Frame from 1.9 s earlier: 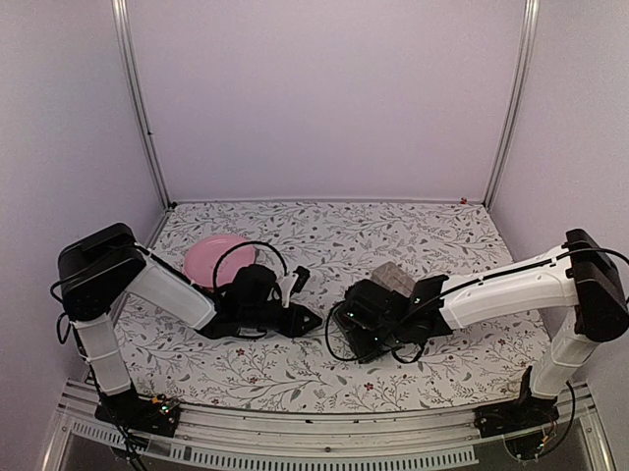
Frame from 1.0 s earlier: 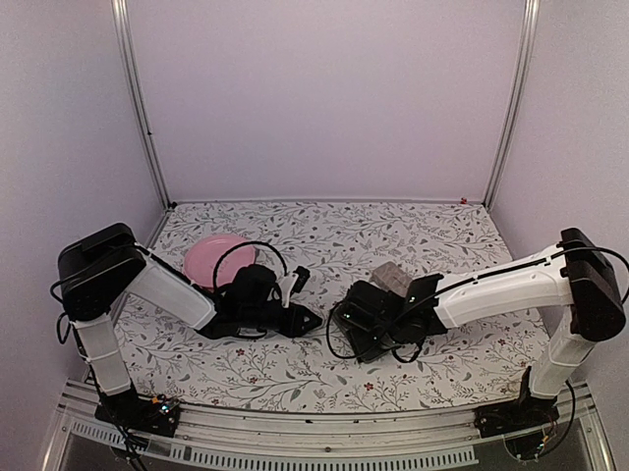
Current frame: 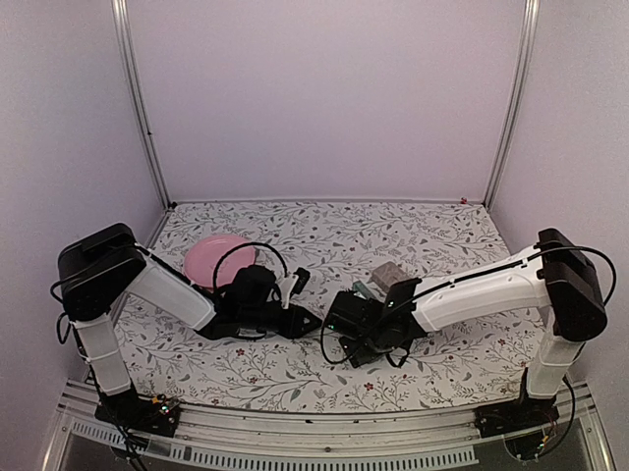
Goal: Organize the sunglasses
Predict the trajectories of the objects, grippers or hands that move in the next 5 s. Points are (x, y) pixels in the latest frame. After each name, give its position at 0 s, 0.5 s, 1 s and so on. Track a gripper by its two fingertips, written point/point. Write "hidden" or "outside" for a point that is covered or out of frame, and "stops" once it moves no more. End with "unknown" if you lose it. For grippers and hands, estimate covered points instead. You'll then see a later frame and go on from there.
robot's left gripper: (315, 321)/(320, 323) (315, 321)/(320, 323) (316, 321)/(320, 323) (315, 322)/(319, 324) (315, 322)/(319, 324) (316, 322)/(320, 323) (325, 330)/(329, 331) (335, 333)/(338, 334) (337, 333)/(340, 334) (338, 333)/(341, 333) (328, 338)/(331, 339)
robot's right gripper: (352, 351)/(382, 334) (353, 352)/(386, 333) (356, 351)/(384, 335) (355, 353)/(383, 337) (351, 352)/(382, 334) (342, 337)/(374, 320) (377, 303)/(400, 299) (373, 306)/(386, 304) (371, 311)/(379, 311) (358, 321)/(366, 321) (359, 324)/(374, 323)

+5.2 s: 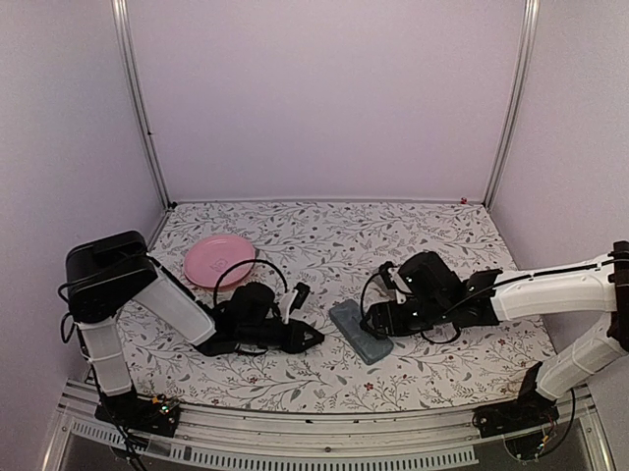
blue-grey glasses case with green lining: (361, 332) (361, 331) (360, 325) (355, 316) (344, 312) stops
robot's left gripper: (320, 337)/(323, 338) (306, 320)/(314, 323) (296, 318)/(307, 322) (269, 293)/(288, 298) (248, 278)/(274, 283) (207, 249)/(245, 253) (190, 230)/(228, 230) (182, 225)/(219, 228) (174, 229)/(210, 234) stops
robot's right gripper: (360, 327)/(388, 321) (358, 366)/(394, 347) (367, 348)/(402, 329) (358, 328)/(388, 307) (341, 318)/(370, 292) (394, 244)/(430, 236) (428, 223)/(464, 224) (450, 216)/(486, 219) (460, 230)/(495, 230) stops

